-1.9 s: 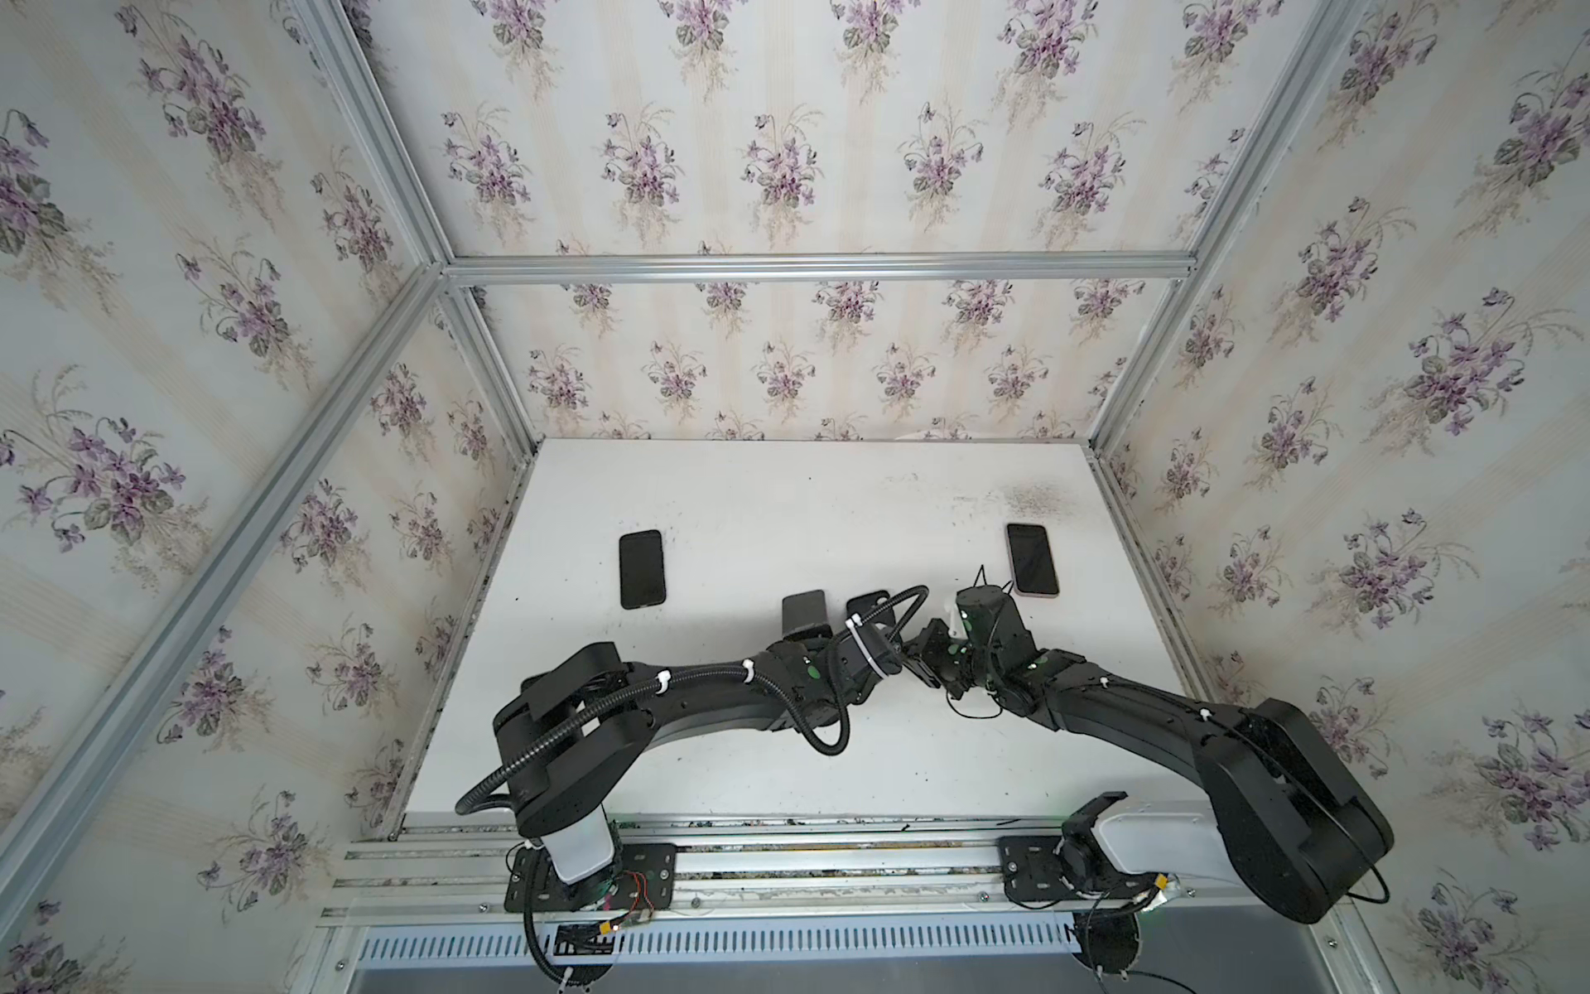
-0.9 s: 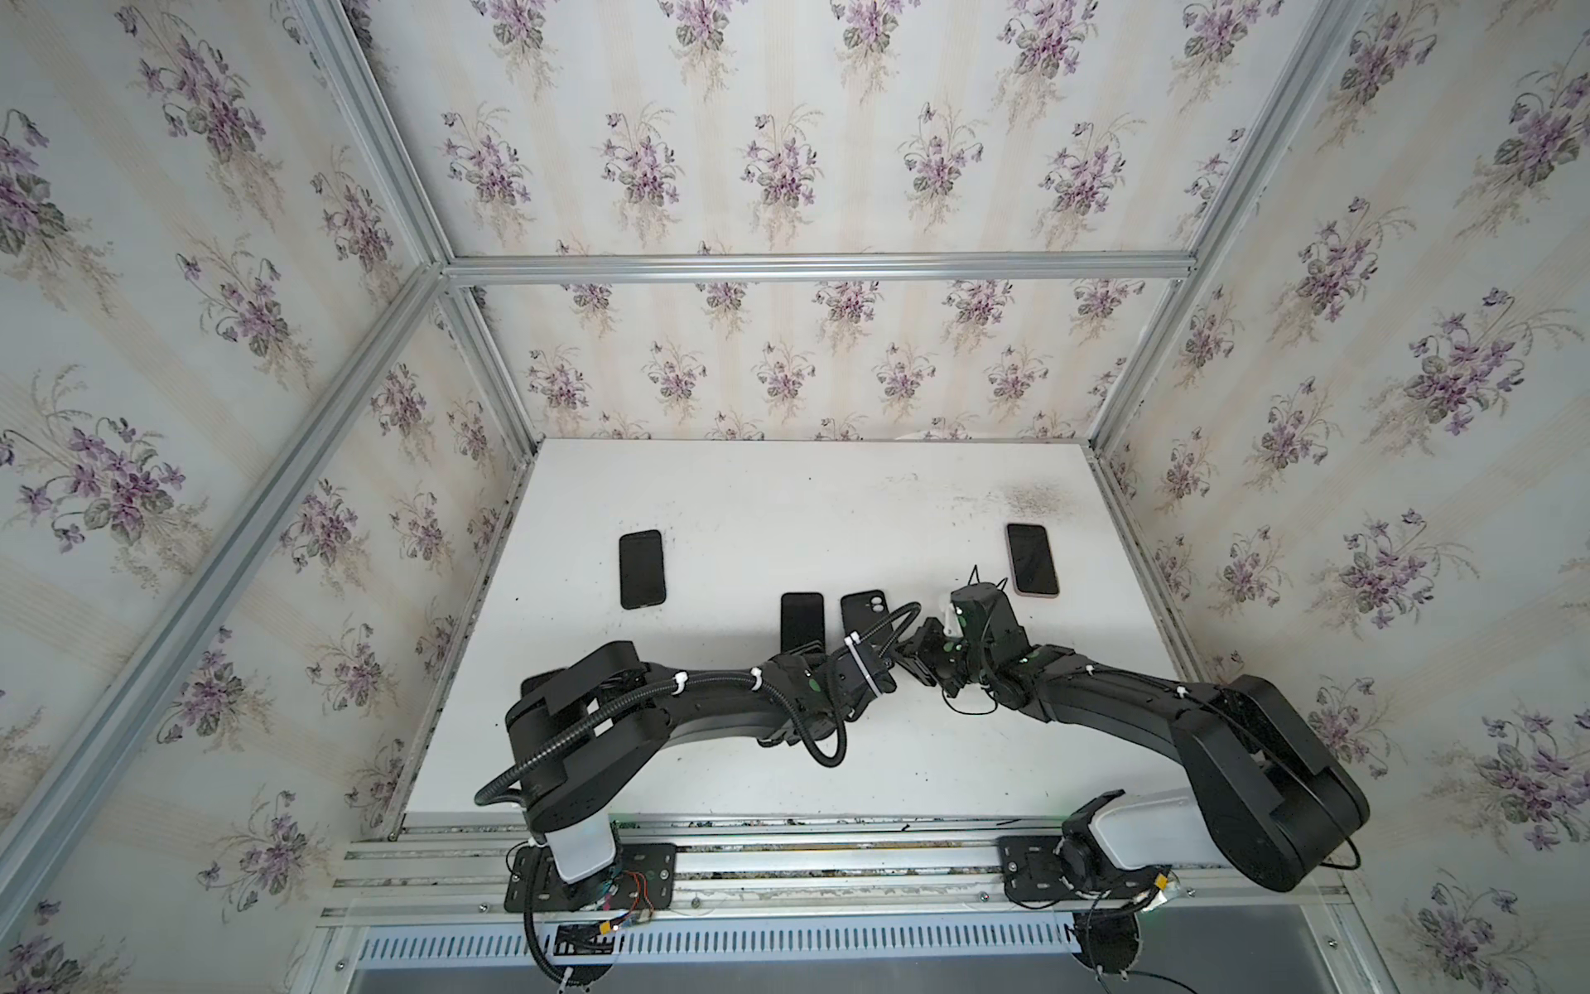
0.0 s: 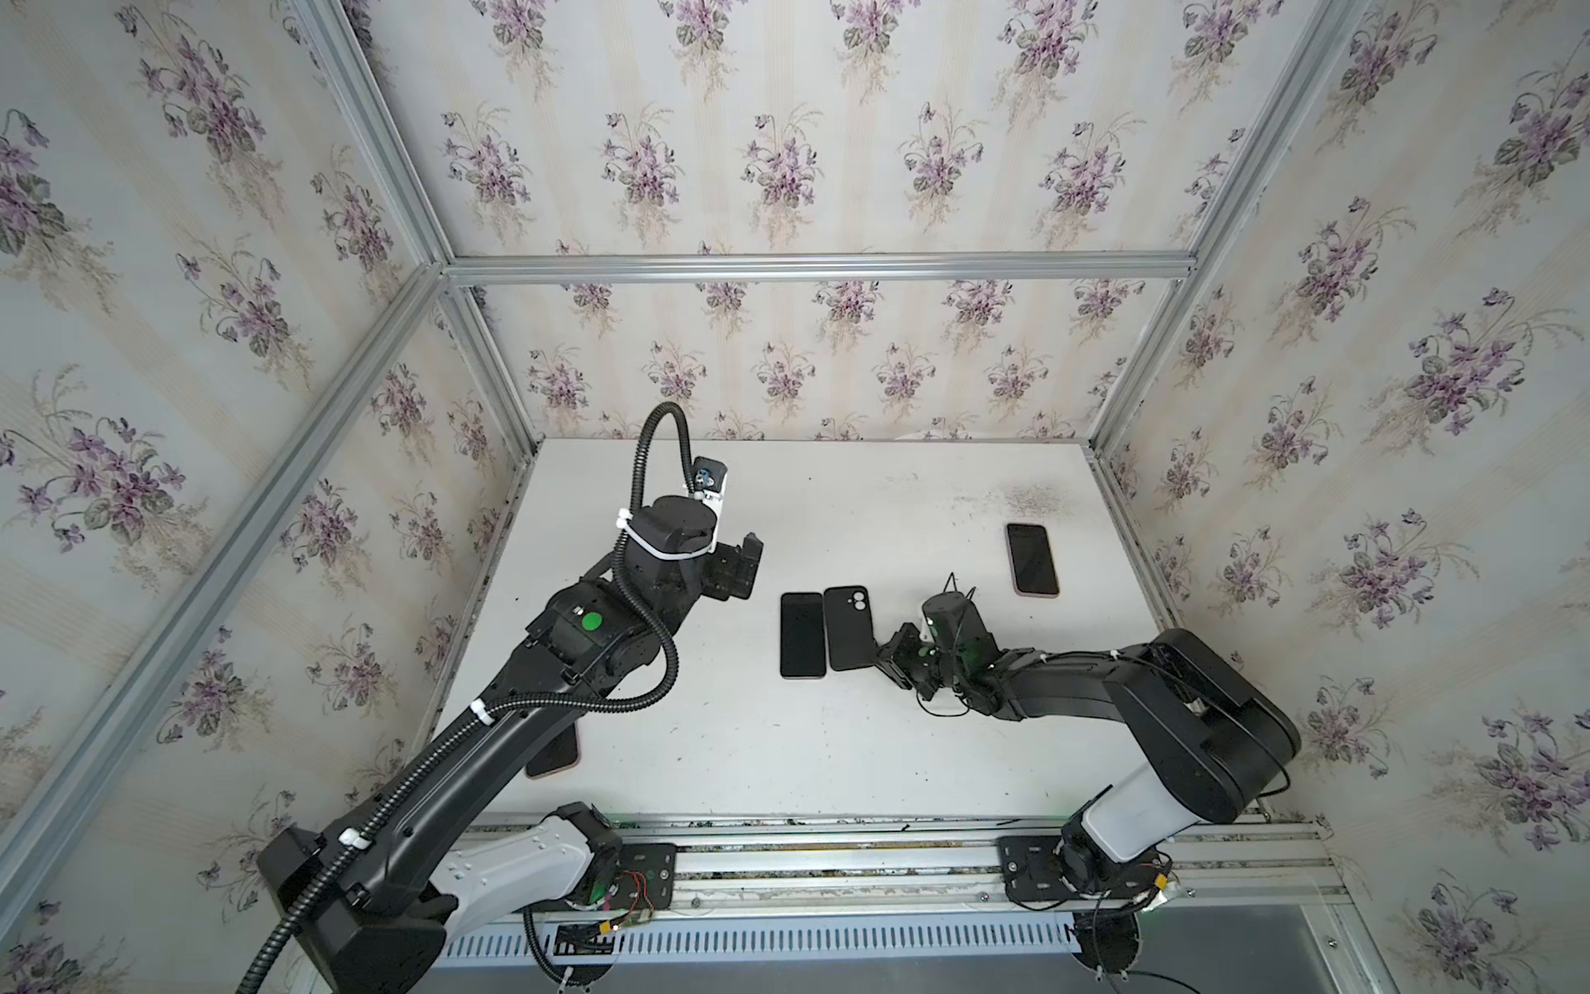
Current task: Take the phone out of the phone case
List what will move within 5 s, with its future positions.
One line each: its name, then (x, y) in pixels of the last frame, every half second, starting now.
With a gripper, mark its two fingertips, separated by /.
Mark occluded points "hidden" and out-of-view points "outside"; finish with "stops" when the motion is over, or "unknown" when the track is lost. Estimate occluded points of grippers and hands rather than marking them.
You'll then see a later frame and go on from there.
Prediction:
robot's left gripper: (679, 516)/(751, 537) (668, 501)/(743, 521) (669, 498)/(744, 518) (666, 489)/(742, 508) (700, 484)/(769, 493) (747, 529)/(805, 534) (743, 540)/(801, 545) stops
robot's right gripper: (869, 657)/(871, 660) (858, 665)/(861, 668) (844, 641)/(868, 669) (870, 627)/(918, 655) (973, 604)/(1036, 624) (1003, 588)/(1068, 598) (1018, 575)/(1080, 585) (1010, 573)/(1067, 581) stops

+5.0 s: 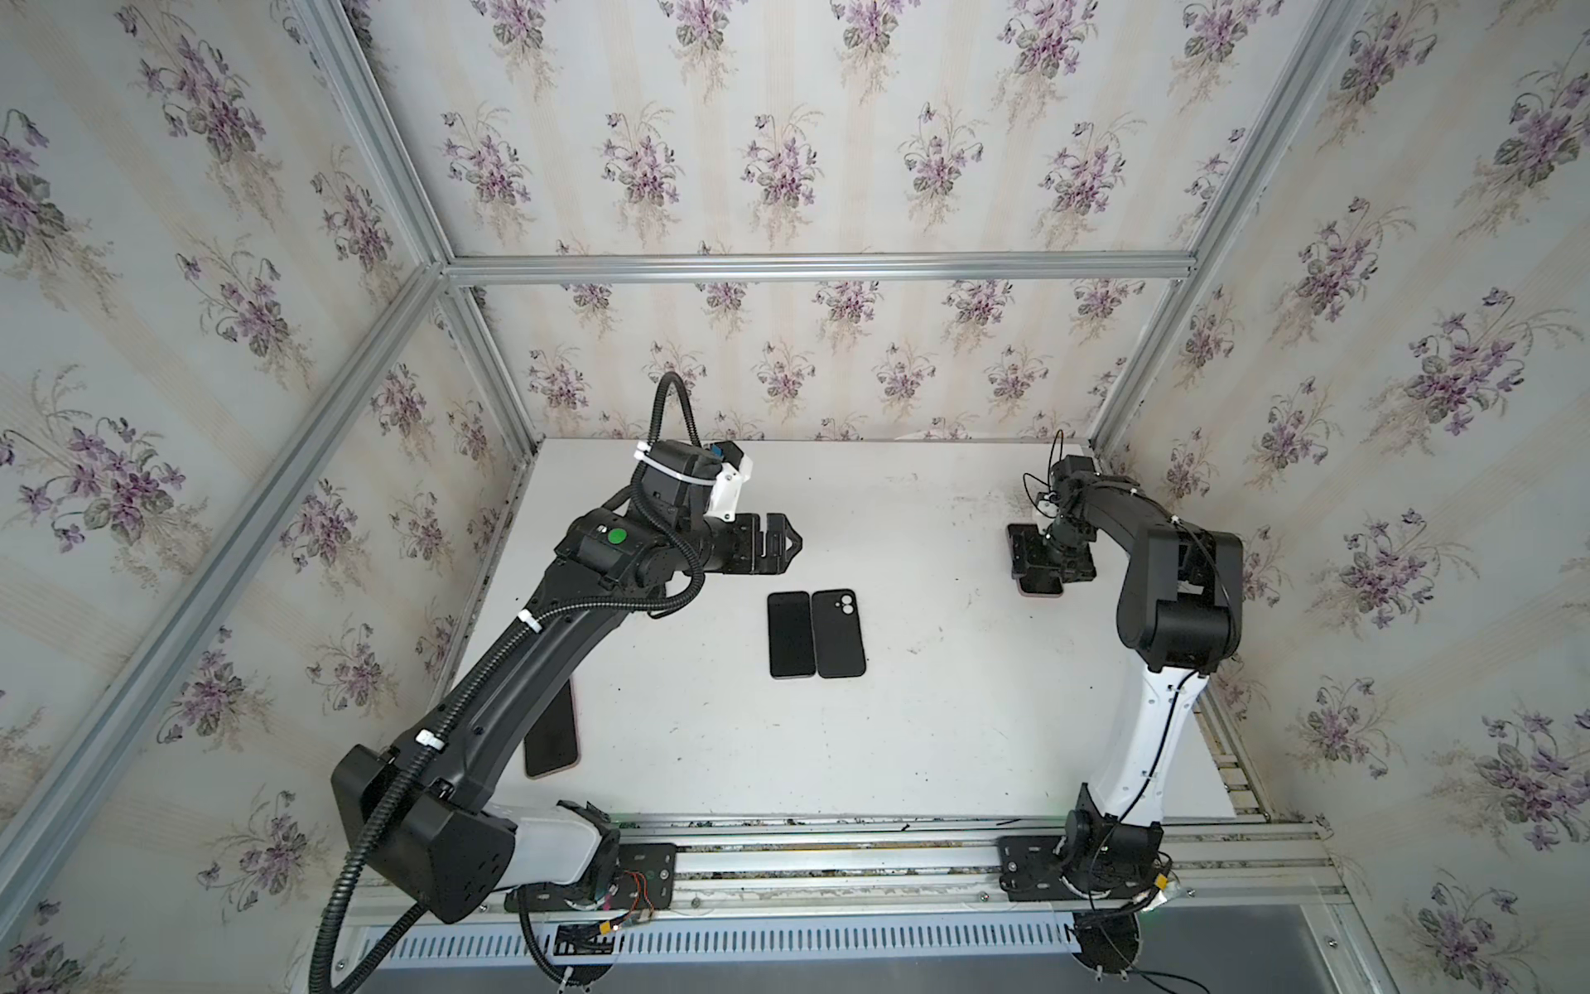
phone with pink case: (1033, 559) (1033, 563) (1032, 572) (1018, 560) (971, 541) (920, 538) (884, 549) (875, 552) (871, 554) (869, 551) (860, 536)
robot's left gripper: (739, 543)/(799, 542) (739, 543)/(800, 542) (745, 538)/(804, 537) (754, 533)/(812, 531) (774, 516)/(830, 514) (799, 502)/(851, 499) (817, 505)/(862, 497) (836, 516)/(863, 509) (850, 521)/(862, 517) (852, 521)/(856, 520) (845, 510)/(850, 508)
robot's right gripper: (1014, 577)/(1060, 581) (1015, 578)/(1059, 583) (1010, 590)/(1055, 599) (1000, 582)/(1044, 592) (952, 558)/(996, 557) (901, 563)/(945, 553) (864, 583)/(907, 567) (859, 585)/(902, 568) stops

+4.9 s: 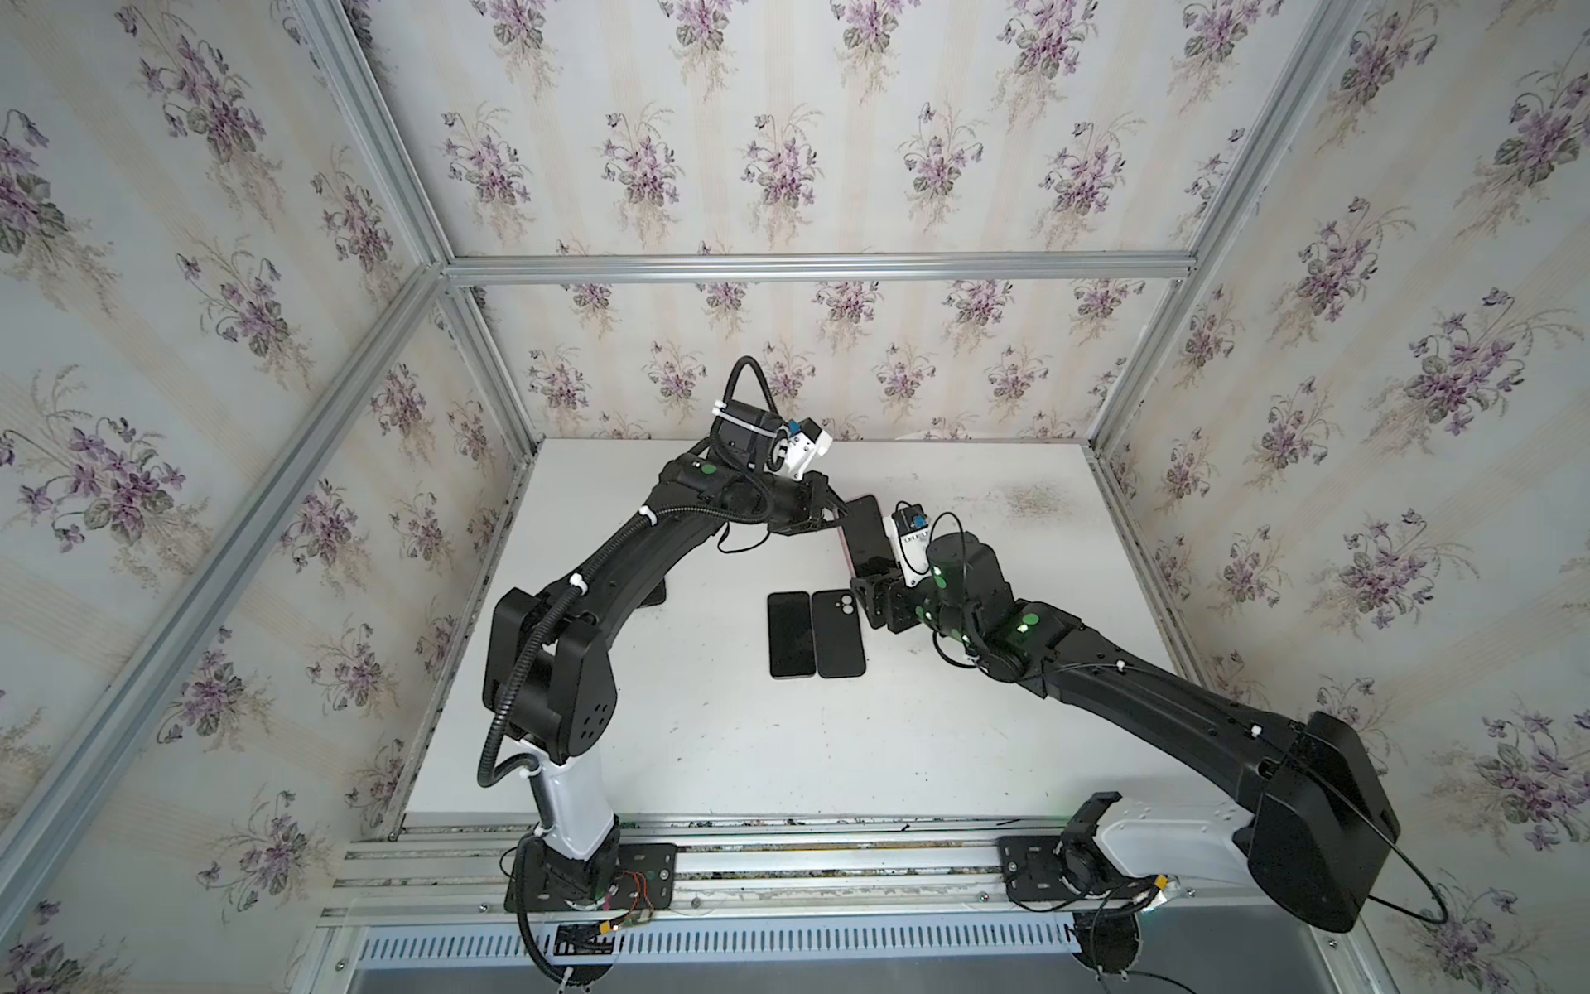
phone with pink case: (867, 549) (833, 481) (811, 430) (809, 410) stops
robot's left gripper: (850, 518)/(855, 516) (803, 449)/(807, 447) (773, 403)/(776, 400) (767, 395)/(769, 390) stops
robot's right gripper: (853, 583)/(896, 567) (850, 567)/(898, 553) (867, 527)/(900, 534) (850, 477)/(856, 487) (849, 458)/(850, 466) (848, 449)/(847, 454) (843, 451)/(842, 457) (839, 452)/(838, 455) stops

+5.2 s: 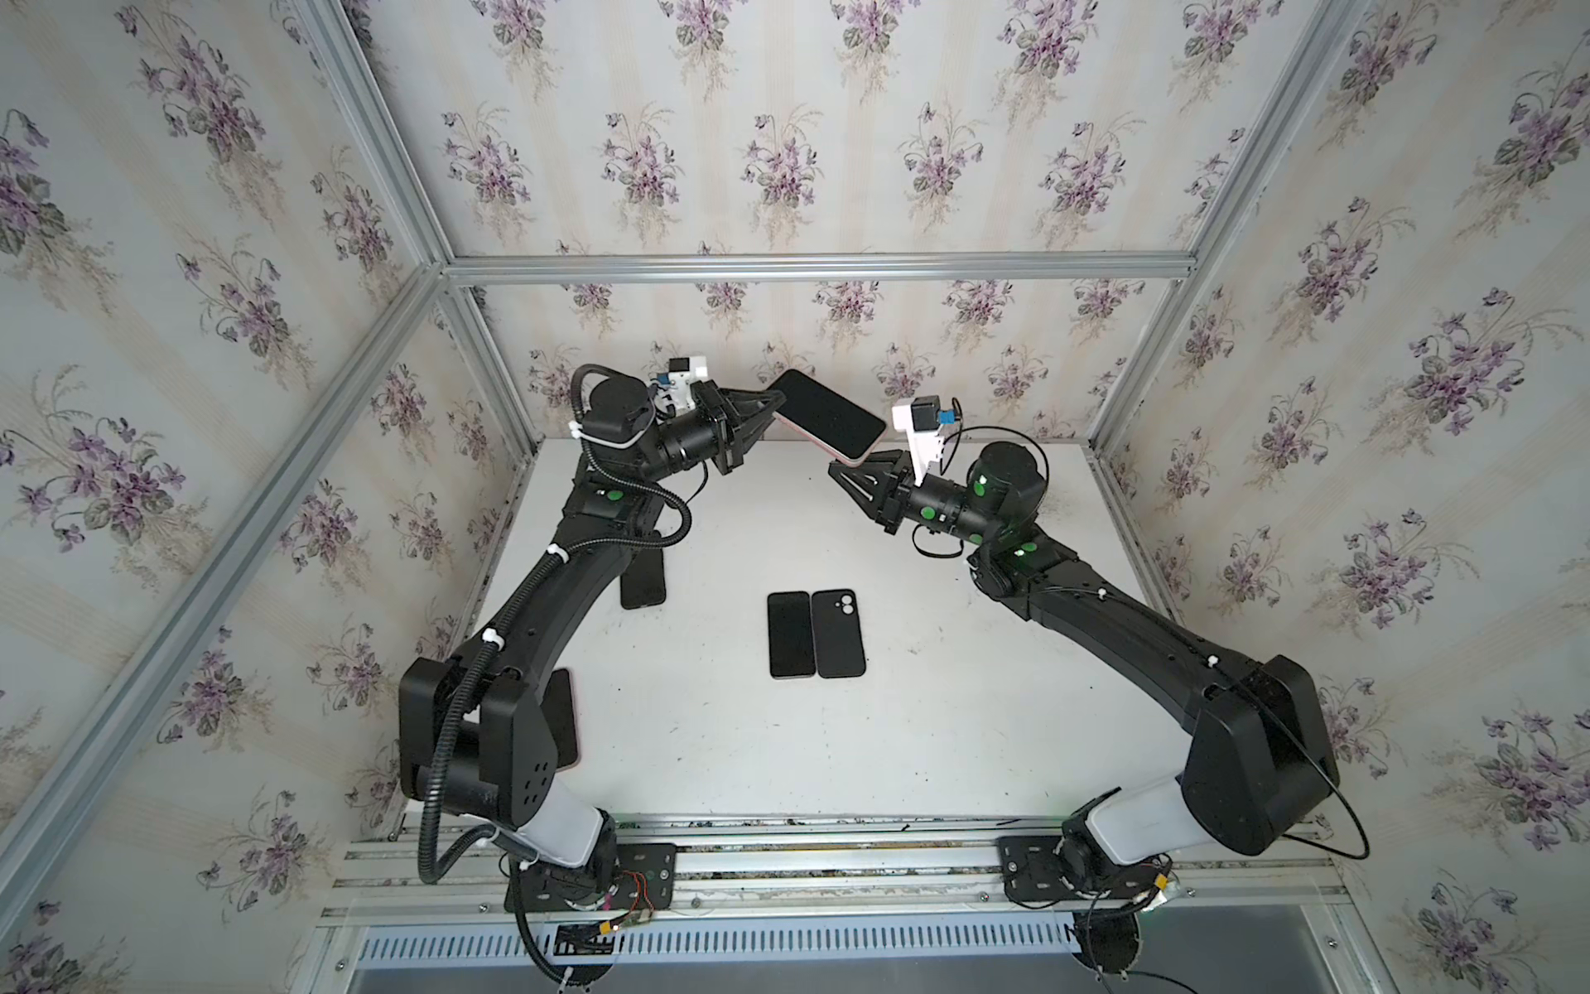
phone with pink case: (825, 417) (830, 422) (830, 421) (830, 420) (830, 418) (833, 410) (834, 426) (827, 471) (820, 517) (829, 526) (835, 529)
robot's left gripper: (781, 401)/(781, 396) (787, 402)/(787, 396) (788, 402)/(788, 397) (788, 402)/(788, 396) (788, 403)/(789, 397) (793, 393)/(793, 388) (797, 393)/(798, 388) (796, 400)/(799, 399) (802, 482)/(805, 485) (815, 493)/(818, 497) (818, 494)/(821, 498)
robot's right gripper: (831, 467)/(838, 460) (866, 480)/(879, 469) (841, 484)/(850, 471) (846, 472)/(851, 466) (846, 470)/(848, 468) (851, 465)/(853, 462) (878, 475)/(898, 461) (914, 517)/(946, 488) (889, 571)/(899, 533) (869, 589)/(872, 557) (868, 582)/(869, 558)

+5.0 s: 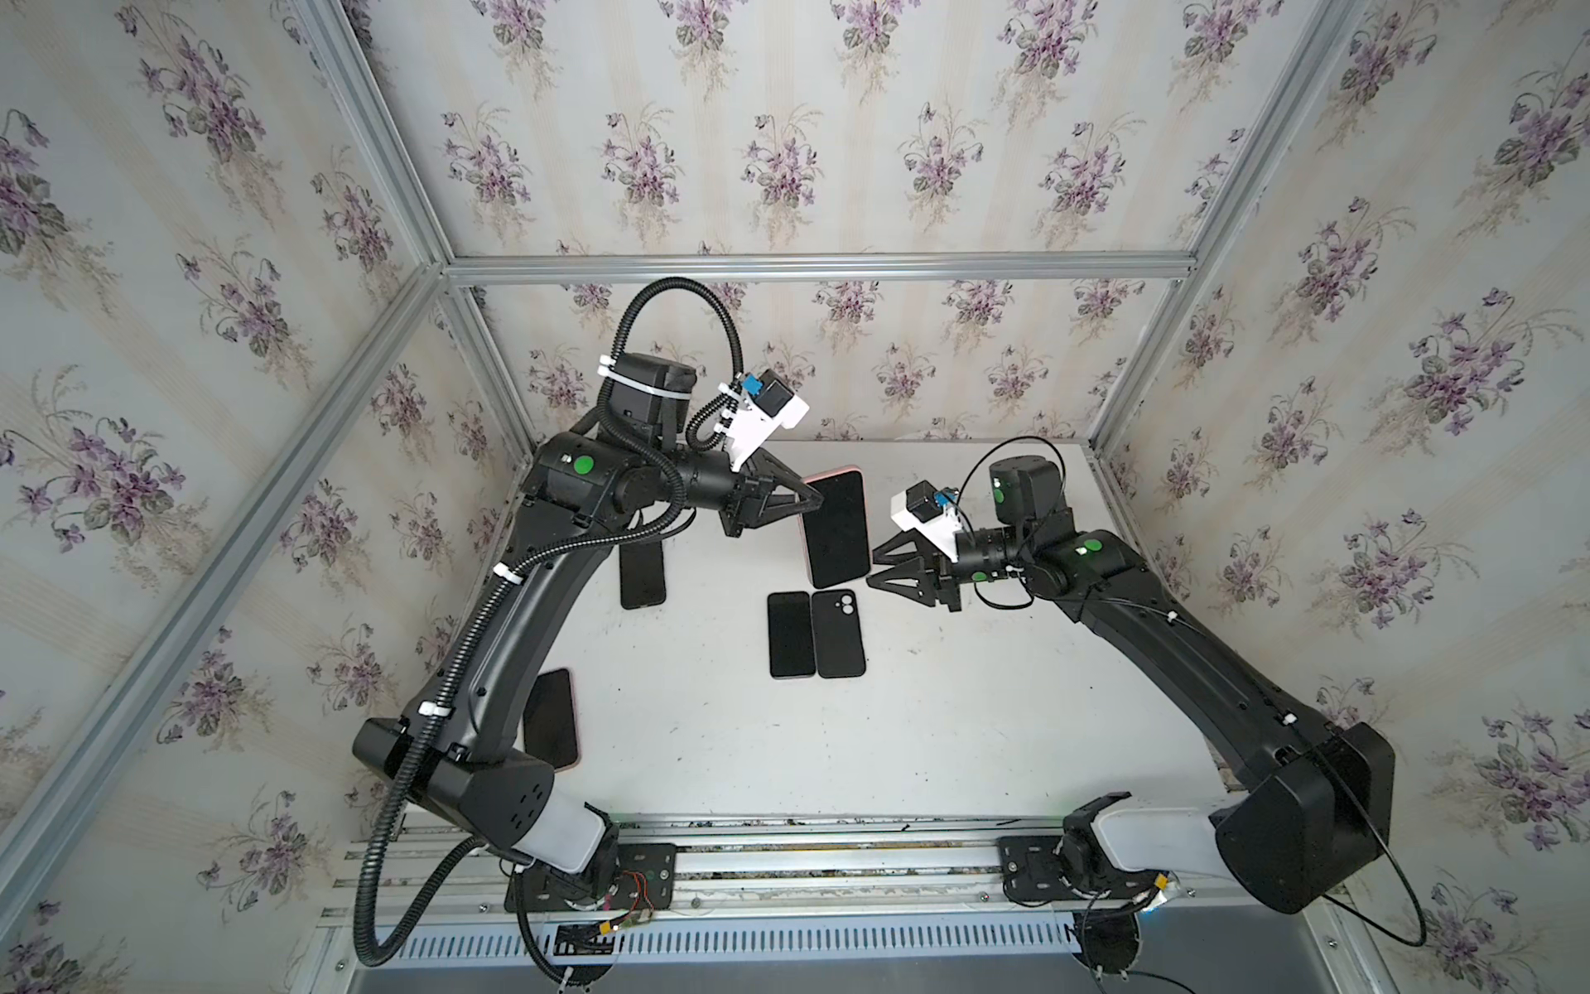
phone with pink case: (835, 529) (835, 529) (835, 531) (835, 532) (842, 529) (842, 529) (842, 529) (845, 529) (850, 514) (851, 514) (843, 489)
robot's left gripper: (818, 494)/(821, 498) (818, 494)/(820, 498) (818, 495)/(820, 500) (823, 494)/(825, 498) (827, 492)/(829, 497) (828, 491)/(830, 495) (829, 491)/(831, 496) (837, 487)/(839, 491) (858, 467)/(860, 468) (862, 472)/(864, 471) (845, 445)/(846, 442)
robot's right gripper: (868, 582)/(869, 558) (867, 585)/(867, 566) (865, 583)/(864, 573) (861, 589)/(861, 582) (865, 586)/(865, 569) (868, 584)/(868, 565) (865, 582)/(865, 573) (863, 585)/(862, 577) (856, 574)/(857, 566) (852, 549)/(854, 543) (871, 535)/(883, 515)

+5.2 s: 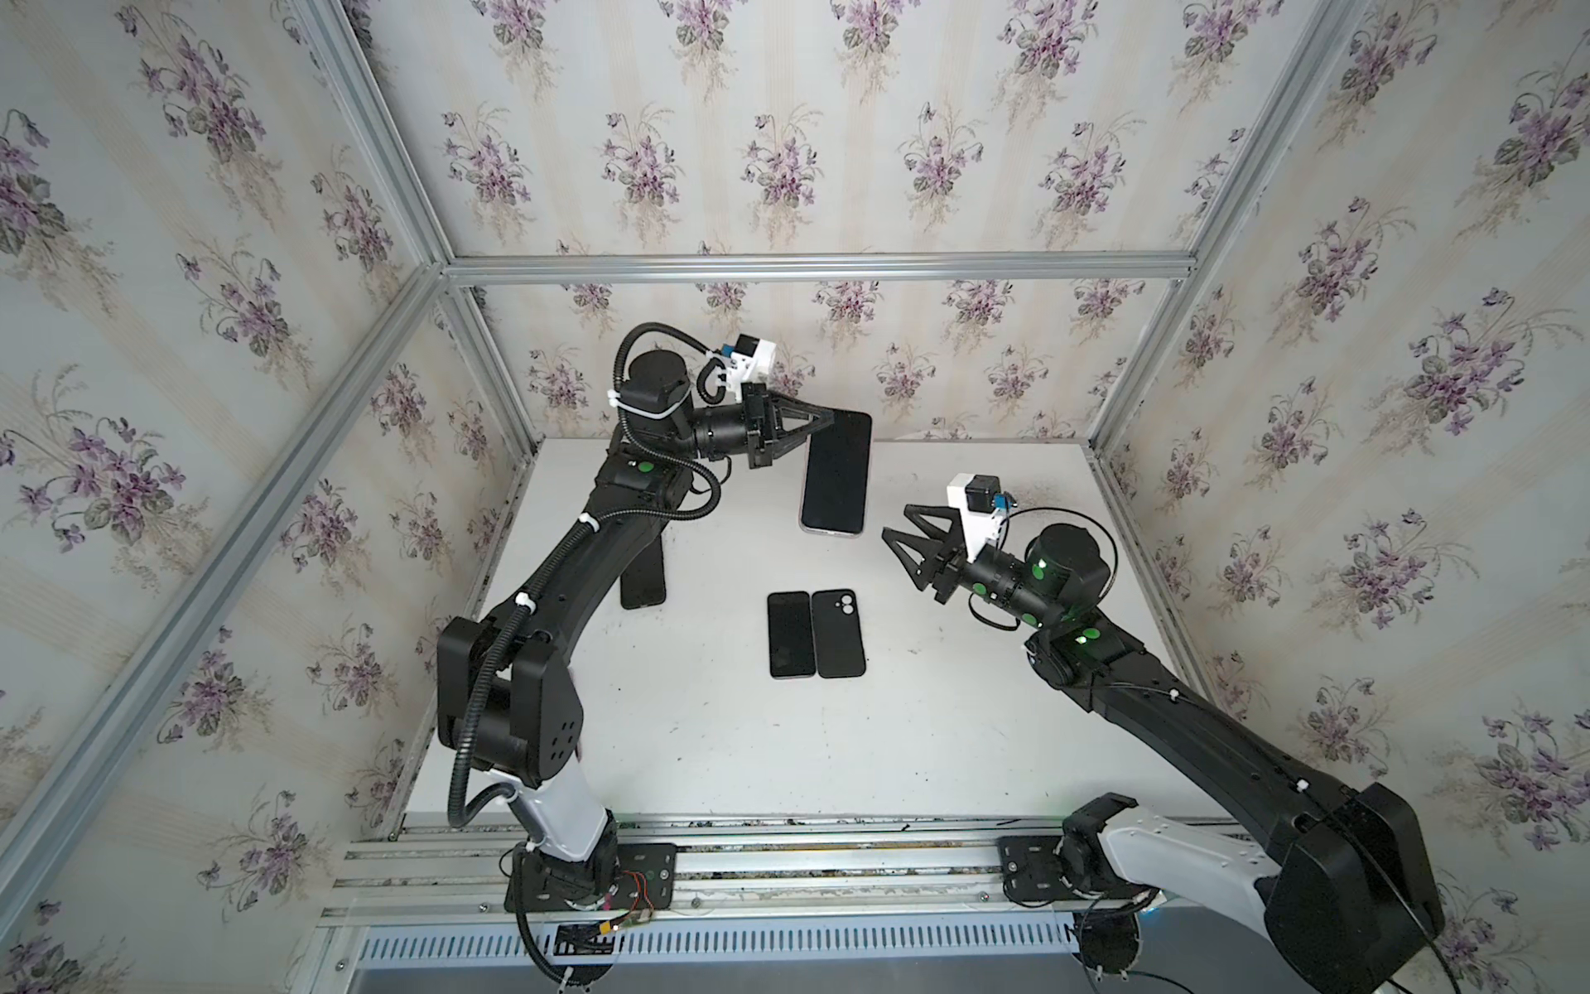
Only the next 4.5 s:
phone with pink case: (837, 472) (842, 445) (847, 445) (851, 445) (855, 446) (857, 449) (862, 458) (861, 476) (870, 536) (893, 592)
robot's left gripper: (831, 419)/(832, 416) (829, 393)/(829, 389) (834, 398)/(833, 394) (839, 399)/(839, 395) (842, 398)/(842, 393) (843, 399)/(843, 395) (845, 411)/(845, 407) (844, 423)/(844, 419) (855, 493)/(858, 485) (872, 542)/(891, 516)
robot's right gripper: (882, 534)/(903, 511) (865, 529)/(875, 510) (846, 522)/(854, 505) (850, 513)/(859, 499) (860, 508)/(868, 499) (862, 507)/(866, 502) (881, 493)/(884, 490) (878, 499)/(878, 499) (889, 556)/(890, 557) (915, 609)/(917, 610)

